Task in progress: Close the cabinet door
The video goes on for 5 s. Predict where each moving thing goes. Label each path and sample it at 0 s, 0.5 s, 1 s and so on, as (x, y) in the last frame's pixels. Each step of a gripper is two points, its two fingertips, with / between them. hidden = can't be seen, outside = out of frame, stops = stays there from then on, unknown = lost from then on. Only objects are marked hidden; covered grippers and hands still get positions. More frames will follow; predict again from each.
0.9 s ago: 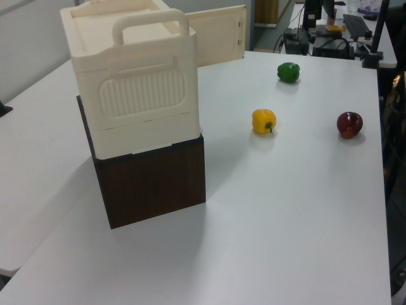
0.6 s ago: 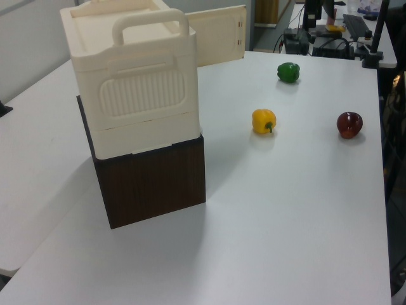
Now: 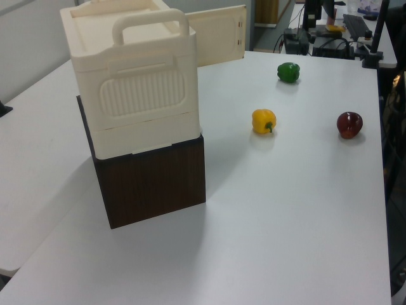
cream cabinet door: (209, 37) (209, 37) (209, 37) (209, 37) (209, 37) (209, 37) (209, 37) (211, 45) (205, 53) (200, 56) (191, 59)
gripper: (318, 20)/(313, 28) (319, 23)/(313, 28) (317, 28)/(315, 31) (308, 30)/(308, 31) (279, 22)/(279, 22) (257, 17)/(257, 17) (248, 22)/(248, 22) (230, 33)/(230, 33) (226, 46)/(226, 46) (216, 60)/(216, 60) (208, 75)/(208, 75)

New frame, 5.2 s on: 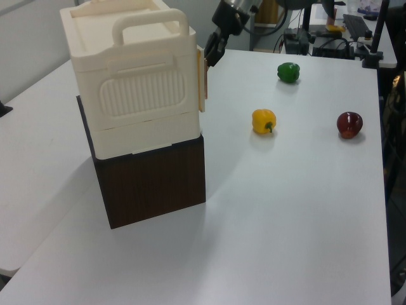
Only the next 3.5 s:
gripper: (200, 77)/(200, 77) (187, 82)/(187, 82) (189, 83)/(189, 83) (234, 65)/(234, 65) (277, 46)/(277, 46) (287, 40)/(283, 42) (293, 34)/(285, 42) unknown

